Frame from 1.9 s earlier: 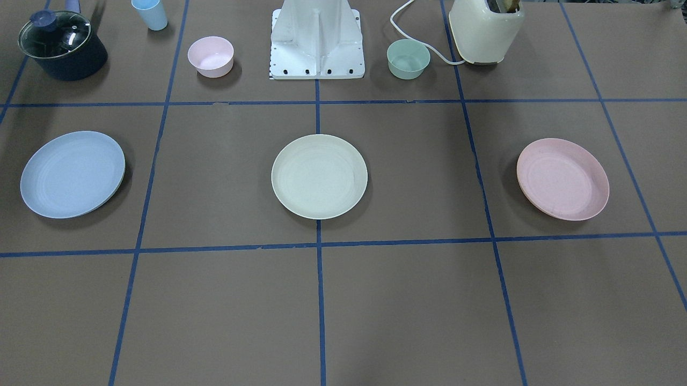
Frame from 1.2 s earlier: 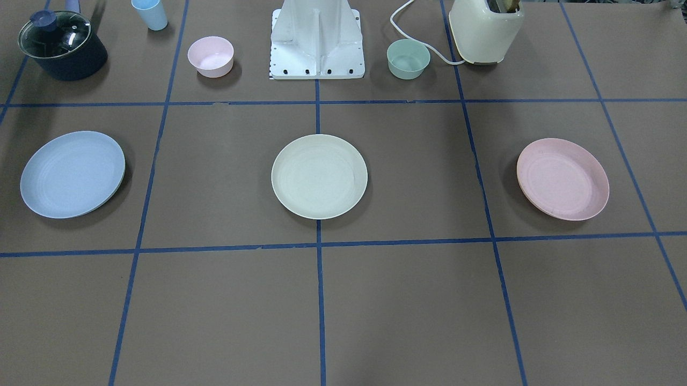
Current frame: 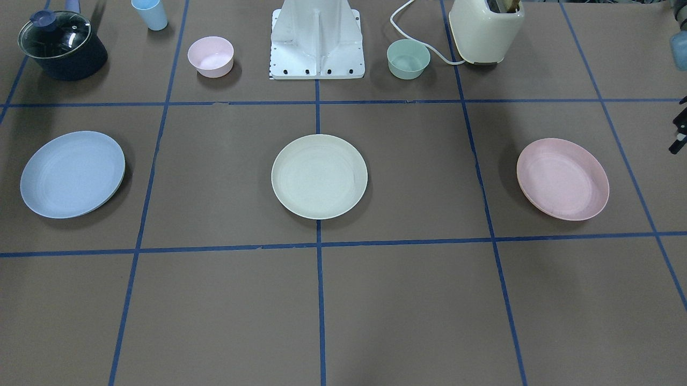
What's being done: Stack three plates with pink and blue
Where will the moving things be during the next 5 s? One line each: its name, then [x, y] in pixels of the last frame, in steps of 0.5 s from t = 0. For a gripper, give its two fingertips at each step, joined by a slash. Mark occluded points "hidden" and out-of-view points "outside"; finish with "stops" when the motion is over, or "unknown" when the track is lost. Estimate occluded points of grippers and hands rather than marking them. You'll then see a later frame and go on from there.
pink plate: [562, 179] [562, 179] [562, 179] [560, 176] [557, 171] [518, 172] [478, 173] [418, 173] [378, 173] [338, 174] [318, 174]
robot's left gripper: outside/[675, 154] [665, 177]/[627, 166] [628, 180]/[601, 174] [618, 183]/[598, 179] [601, 182]/[592, 180] [579, 175]/[577, 174] [548, 185]/[547, 184] [440, 182]/[438, 182] [378, 172]/[377, 171] [368, 167]/[362, 165] [397, 162]/[361, 152]

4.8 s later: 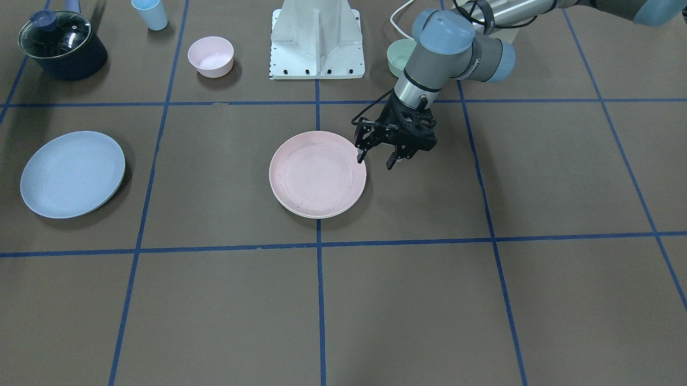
blue plate: [73, 174] [73, 174] [76, 173] [88, 173] [100, 172] [134, 183] [201, 179] [274, 171] [314, 170] stops
robot's left gripper: [385, 167]/[361, 162] [400, 160]/[363, 151] [401, 161]/[364, 151] [402, 161]/[365, 151] [403, 161]/[366, 152] [413, 160]/[376, 150] [494, 152]/[452, 138] [539, 155]/[493, 141] [541, 155]/[495, 141] [545, 155]/[500, 142] [598, 156]/[550, 149]
robot's right gripper: outside outside [32, 161]/outside [39, 167]/[19, 171] [53, 181]/[50, 182] [82, 188]/[80, 188] [159, 192]/[158, 193] [247, 164]/[244, 165] [279, 157]/[254, 160] [256, 173]/[216, 173] [139, 195]/[88, 200]

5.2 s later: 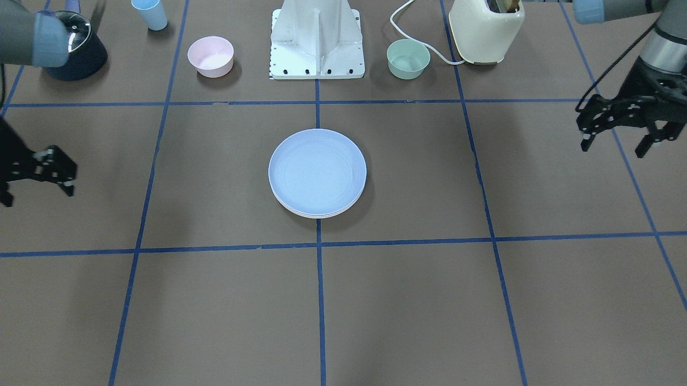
robot's left gripper: [638, 156]/[587, 150] outside outside outside outside stops
robot's right gripper: [73, 193]/[17, 202] outside outside stops

